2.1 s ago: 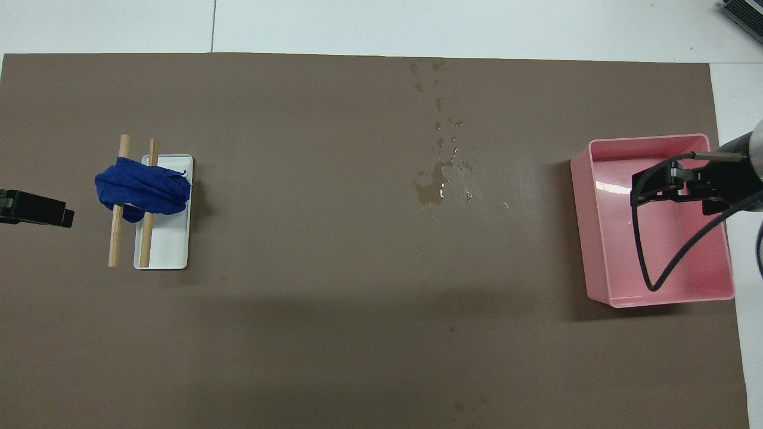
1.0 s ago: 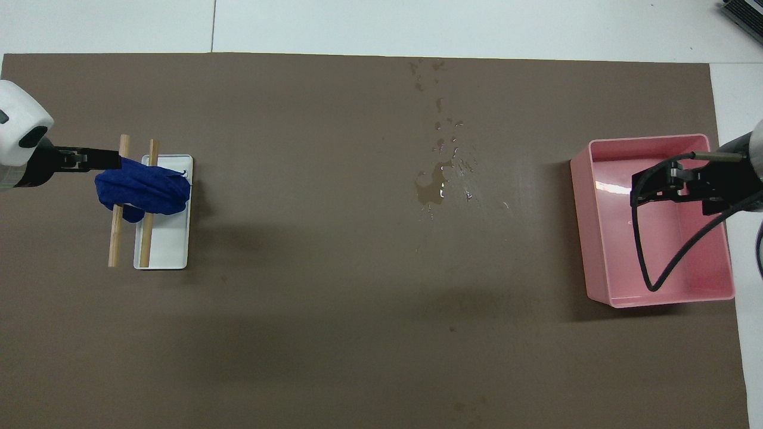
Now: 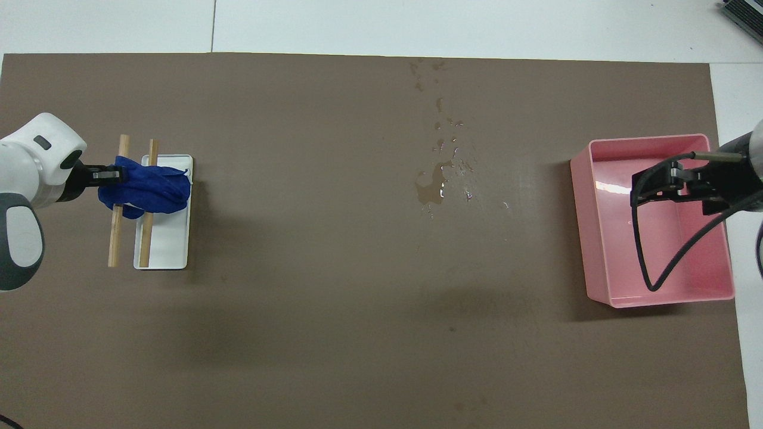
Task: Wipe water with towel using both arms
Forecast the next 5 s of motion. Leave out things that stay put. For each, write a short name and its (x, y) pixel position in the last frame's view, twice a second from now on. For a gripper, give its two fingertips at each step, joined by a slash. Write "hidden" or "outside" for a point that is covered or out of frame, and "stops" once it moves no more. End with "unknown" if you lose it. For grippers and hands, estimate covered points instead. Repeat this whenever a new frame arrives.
blue towel: (144, 187) (139, 184) (188, 172) (278, 174) (329, 184) (366, 196) (383, 190) (387, 174) (410, 133) (458, 95) (465, 92)
robot's left gripper: (119, 173)/(106, 174) (103, 165)/(94, 166) (138, 146)/(132, 152) (253, 152)/(253, 162) (312, 166)/(314, 177) (367, 182)/(369, 193) (372, 182)/(374, 193) (354, 157)/(358, 202) (282, 117)/(260, 177) (214, 151)/(158, 175) (144, 192)/(76, 198)
robot's right gripper: (703, 207)/(635, 199) (704, 206)/(636, 198) (654, 216)/(597, 183) (528, 214)/(509, 147) (421, 214)/(423, 149) (386, 224)/(389, 164) (382, 204)/(383, 182) (390, 181)/(390, 166) (423, 127)/(422, 112) (469, 96)/(466, 85) (459, 94)/(456, 86)

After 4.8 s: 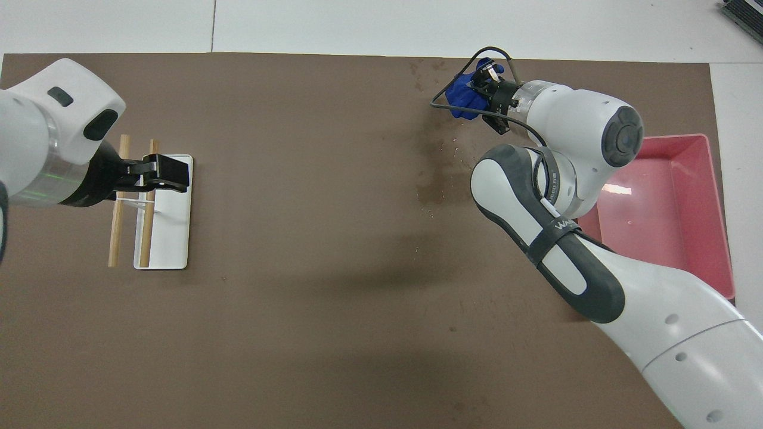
blue towel: (470, 92) (455, 94) (439, 128) (432, 173) (428, 205) (431, 213) (448, 198) (477, 174) (514, 172) (589, 194) (672, 221)
robot's left gripper: (168, 189)/(101, 195) (94, 195)/(26, 198) (101, 199)/(33, 201) (97, 206)/(26, 206) stops
robot's right gripper: (467, 94)/(464, 85) (446, 103)/(443, 94) (433, 141)/(431, 132) (433, 185)/(429, 176) (428, 231)/(423, 223) (436, 236)/(428, 232) (458, 209)/(449, 210) (483, 179)/(475, 180) (527, 181)/(519, 180) (584, 198)/(575, 196) (692, 231)/(680, 230)

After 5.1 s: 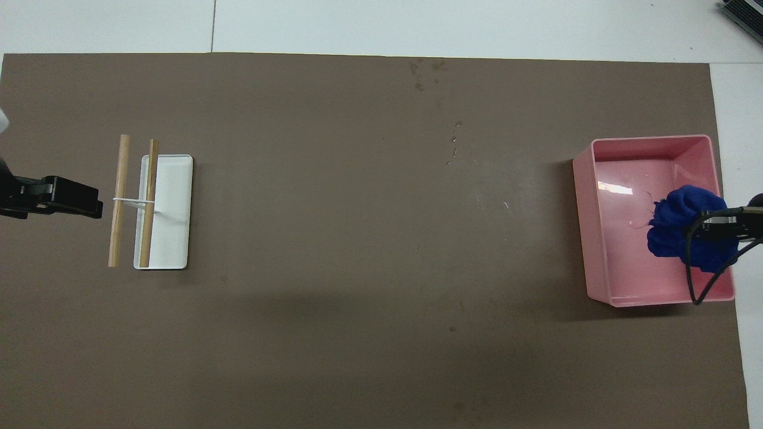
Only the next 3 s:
blue towel: (691, 228) (673, 252) (648, 265) (641, 265) stops
robot's right gripper: (704, 238)/(692, 237) (677, 263)/(666, 261) (682, 265)/(652, 261) (727, 223)/(673, 220) (726, 189)/(661, 185) (720, 179)/(651, 175) (725, 200)/(657, 194)

